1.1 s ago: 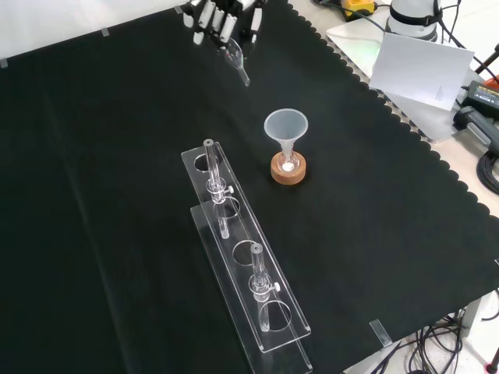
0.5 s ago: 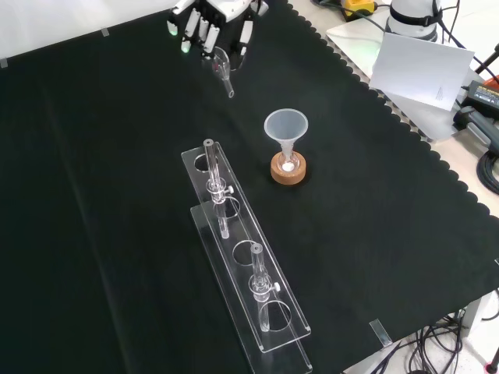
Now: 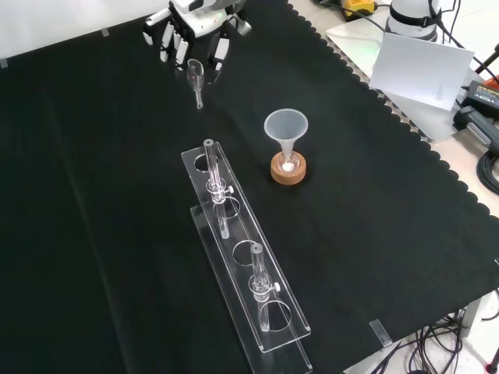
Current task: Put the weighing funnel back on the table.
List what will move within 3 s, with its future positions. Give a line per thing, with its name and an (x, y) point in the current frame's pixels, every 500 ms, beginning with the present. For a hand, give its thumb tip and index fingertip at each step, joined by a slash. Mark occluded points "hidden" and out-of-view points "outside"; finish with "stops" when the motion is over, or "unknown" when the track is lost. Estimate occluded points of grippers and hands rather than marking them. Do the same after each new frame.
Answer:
glass weighing funnel: (196, 80) (197, 90) (199, 99) (200, 109) (203, 117) stops
robot hand: (215, 78)/(179, 76) (216, 87)/(181, 88) (217, 97)/(183, 99) (218, 106)/(186, 110) (220, 115)/(188, 117) (220, 115)/(179, 116) (218, 110)/(164, 112)

